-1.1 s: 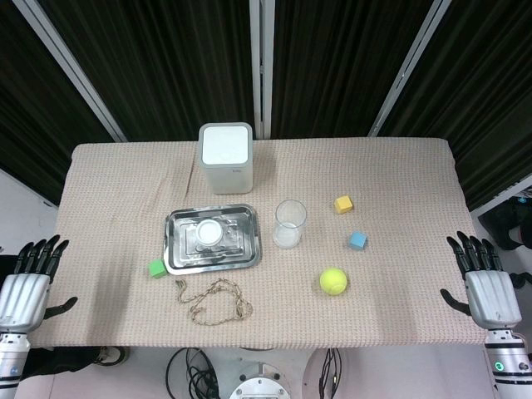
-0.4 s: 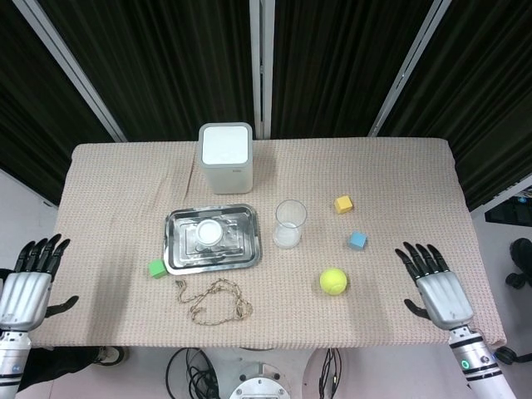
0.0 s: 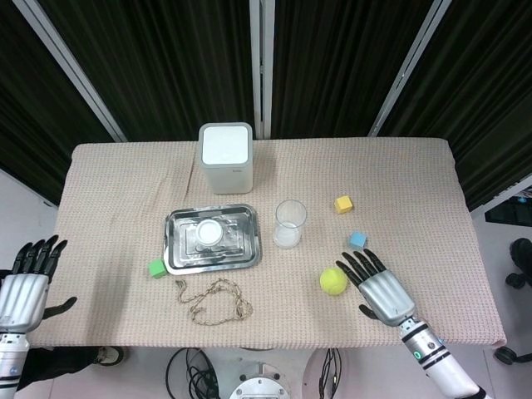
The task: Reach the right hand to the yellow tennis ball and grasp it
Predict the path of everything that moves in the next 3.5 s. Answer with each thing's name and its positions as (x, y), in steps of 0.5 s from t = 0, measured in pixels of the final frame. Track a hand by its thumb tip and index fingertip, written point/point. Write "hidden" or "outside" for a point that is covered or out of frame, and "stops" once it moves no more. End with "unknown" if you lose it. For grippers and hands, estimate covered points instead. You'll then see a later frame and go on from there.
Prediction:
yellow tennis ball: (333, 281) (333, 281) (333, 276) (327, 238) (299, 210) (294, 213) (288, 232) (288, 233)
left robot hand: (76, 298)/(66, 241) (72, 299)/(61, 242) (72, 299)/(62, 242) (73, 298)/(63, 241) (72, 299)/(62, 242) (69, 299)/(57, 241) stops
right robot hand: (361, 307)/(337, 262) (343, 300)/(318, 260) (338, 292)/(321, 265) (330, 254)/(315, 225) (303, 225)/(286, 195) (302, 225)/(280, 190) (332, 239)/(310, 190) (425, 278)/(423, 225)

